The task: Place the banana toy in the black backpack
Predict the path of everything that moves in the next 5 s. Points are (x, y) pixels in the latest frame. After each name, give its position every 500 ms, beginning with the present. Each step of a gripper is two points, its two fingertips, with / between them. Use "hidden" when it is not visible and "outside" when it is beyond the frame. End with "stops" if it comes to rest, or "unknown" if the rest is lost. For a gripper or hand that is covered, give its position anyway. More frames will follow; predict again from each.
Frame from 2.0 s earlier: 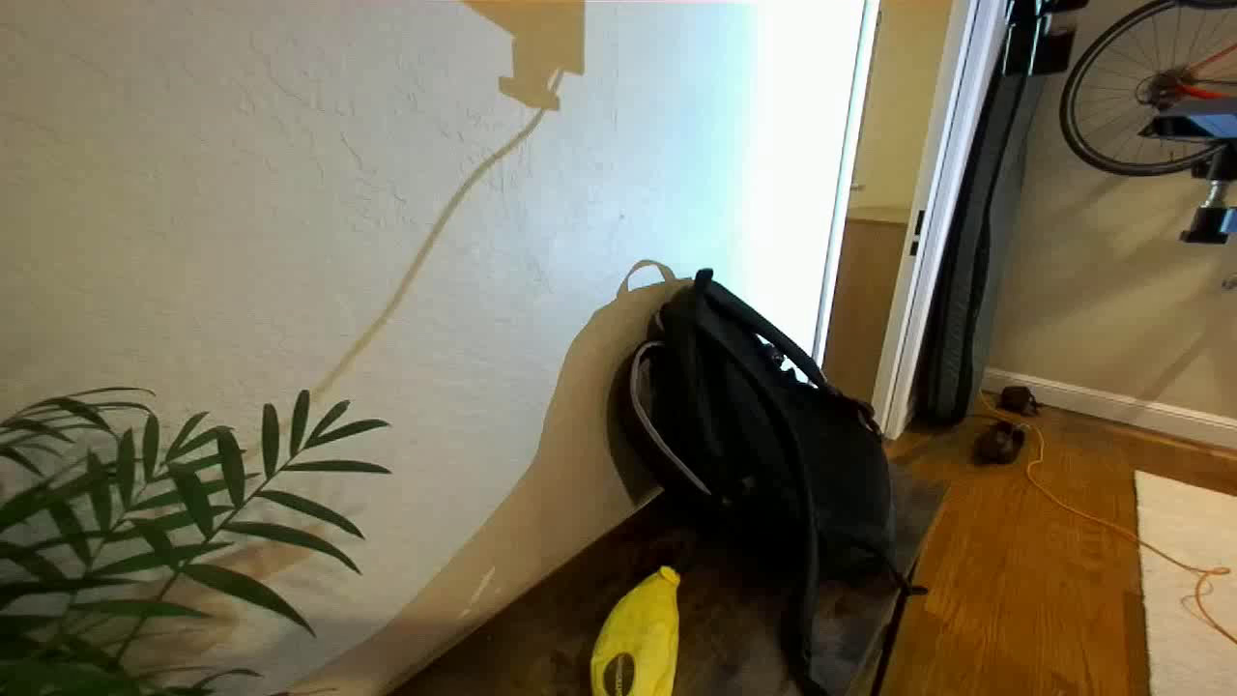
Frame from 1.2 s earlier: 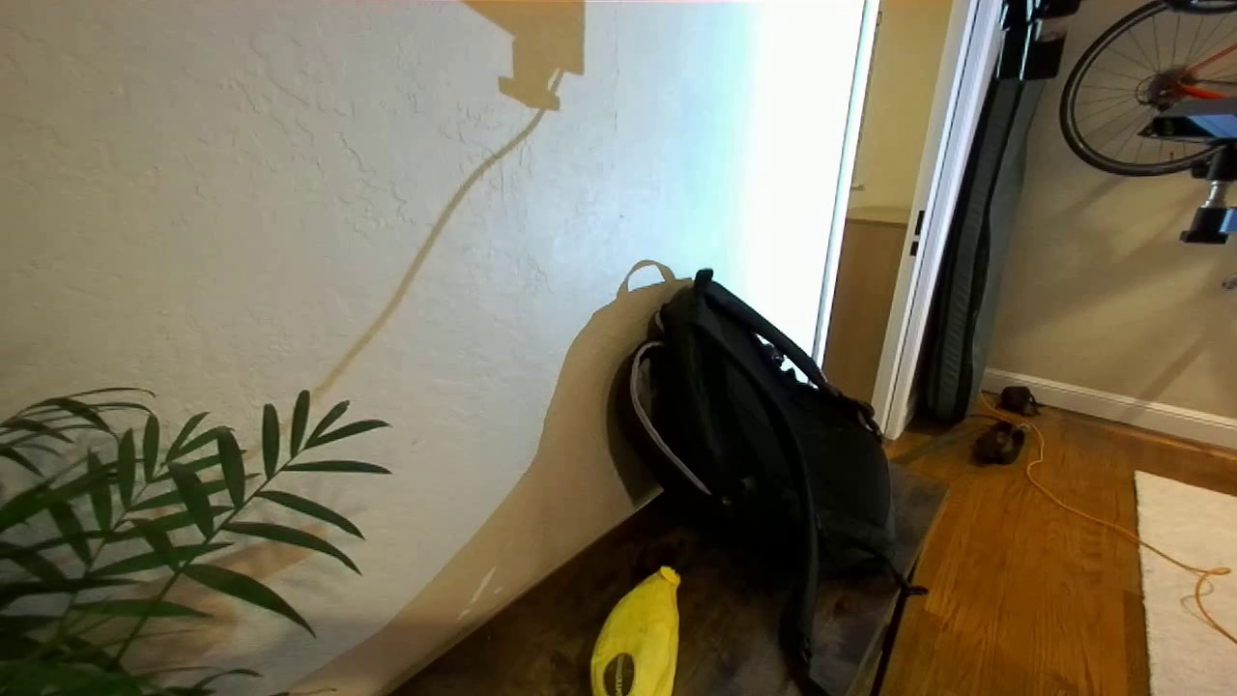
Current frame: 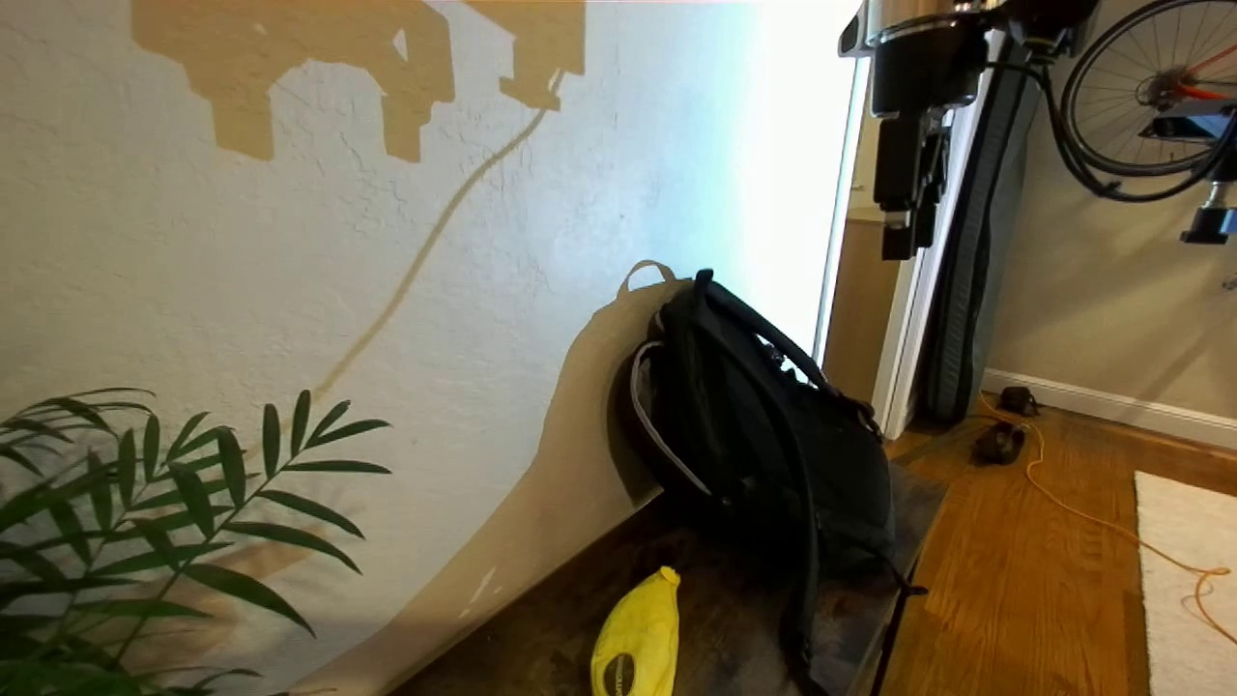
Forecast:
gripper: (916, 245)/(895, 256) (914, 252)/(892, 264) (902, 265)/(874, 280) (870, 319)/(812, 337) (863, 403)/(799, 436) (859, 402)/(795, 434) (817, 433)/(739, 452) (767, 486)/(683, 494) (748, 496)/(663, 501) (742, 515)/(657, 518) (723, 552)/(643, 556)

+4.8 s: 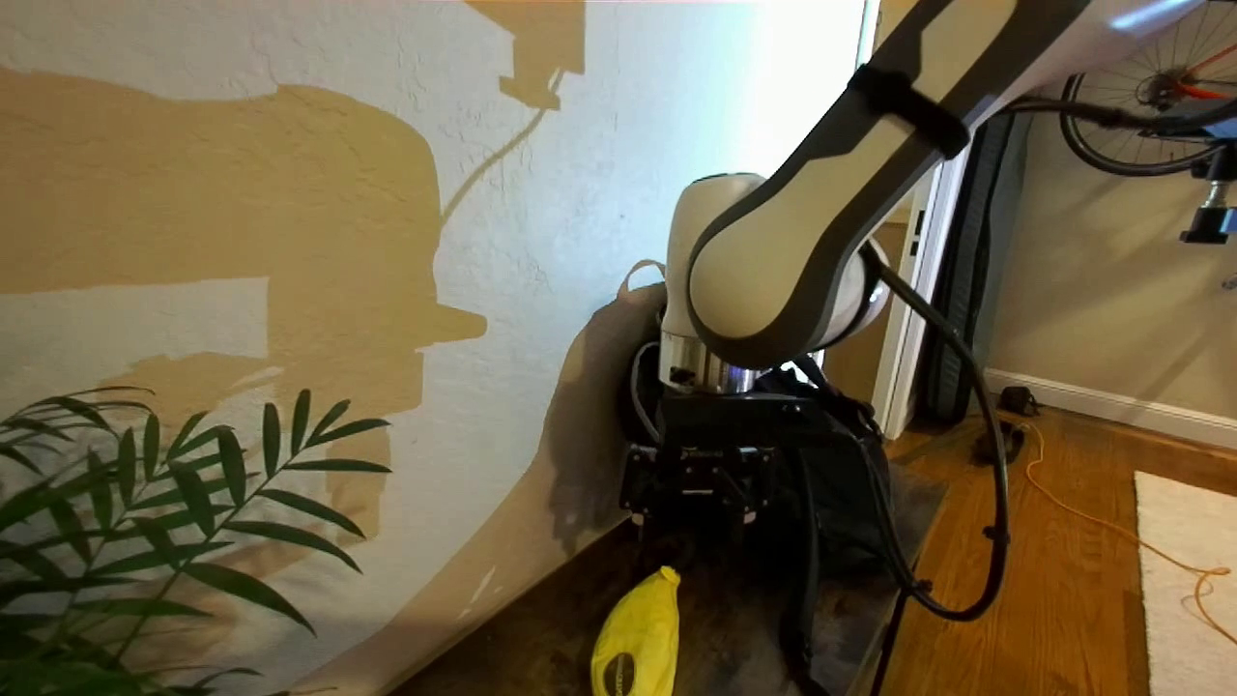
yellow banana toy: (636, 650) (636, 650) (637, 650) (639, 651) (640, 651) (638, 649) (626, 641) (598, 632) (607, 577) (614, 522) (626, 470)
gripper: (730, 540)/(649, 542) (707, 565)/(629, 569) (683, 597)/(607, 607) (677, 623)/(602, 635) (675, 630)/(601, 643) (662, 636)/(610, 644) (639, 631)/(612, 636) (600, 608)/(582, 612) (601, 542)/(584, 547) (608, 485)/(591, 490) (624, 430)/(606, 434)

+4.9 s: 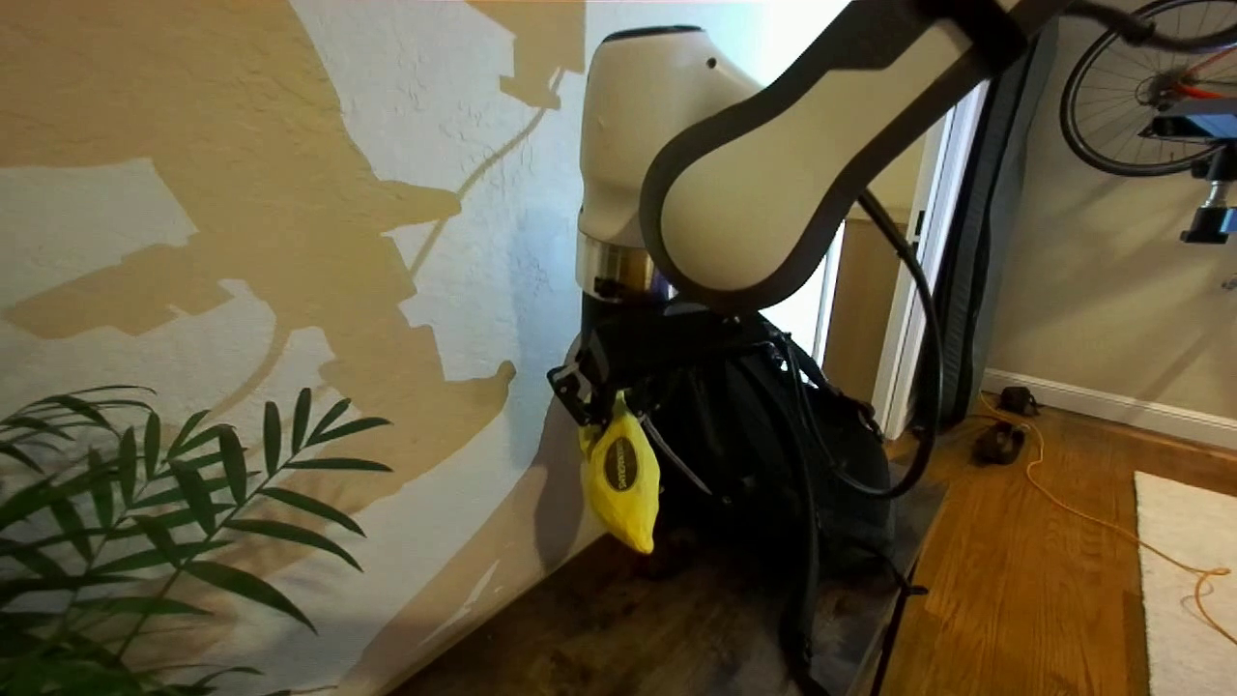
yellow banana toy: (620, 476) (661, 432) (690, 410) (677, 411) (664, 418) (674, 415) (681, 420) (689, 428) (692, 423) (703, 431) hidden
black backpack: (760, 437) (760, 437) (760, 437) (760, 437) (761, 437) (769, 435) (775, 435) (780, 435) stops
gripper: (620, 437)/(602, 441) (658, 396)/(642, 401) (688, 376)/(673, 381) (674, 376)/(659, 382) (656, 386)/(642, 392) (666, 382)/(653, 388) (673, 375)/(661, 382) (683, 391)/(672, 399) (688, 381)/(677, 388) (691, 377)/(680, 384) (688, 362)/(678, 371)

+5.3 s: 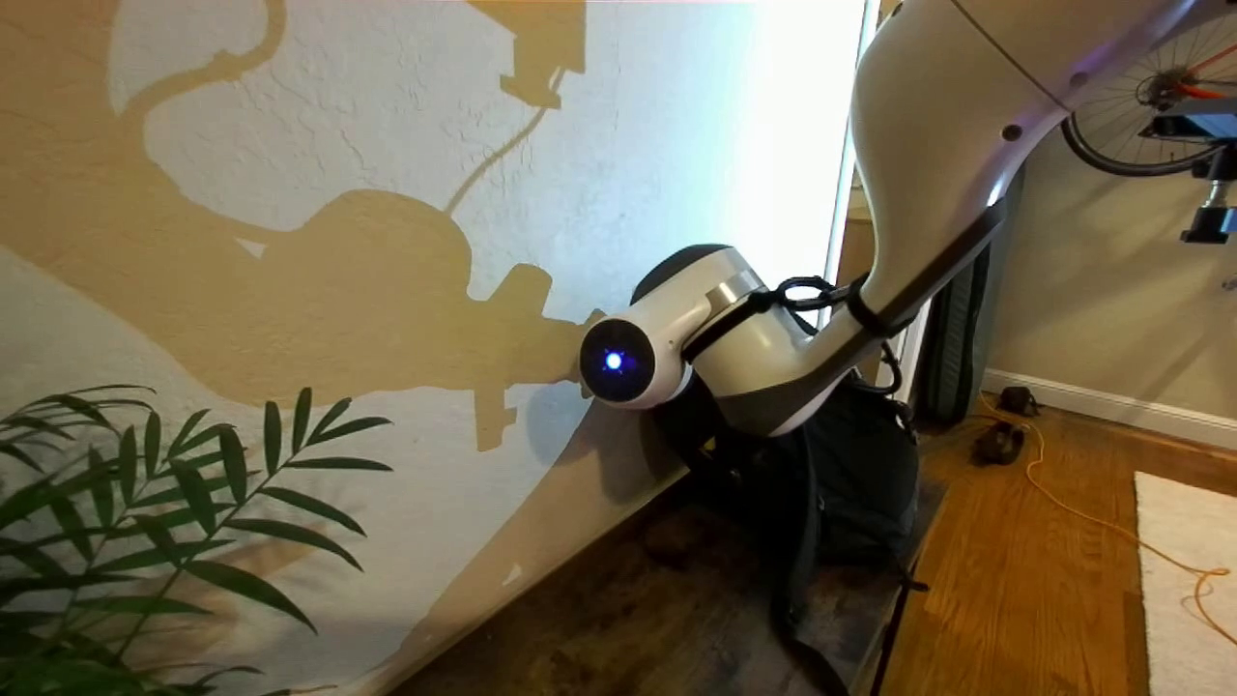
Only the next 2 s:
gripper: (690, 359)/(681, 368) (705, 358)/(697, 366) (715, 359)/(692, 381) (690, 357)/(643, 395) (673, 386)/(615, 423)

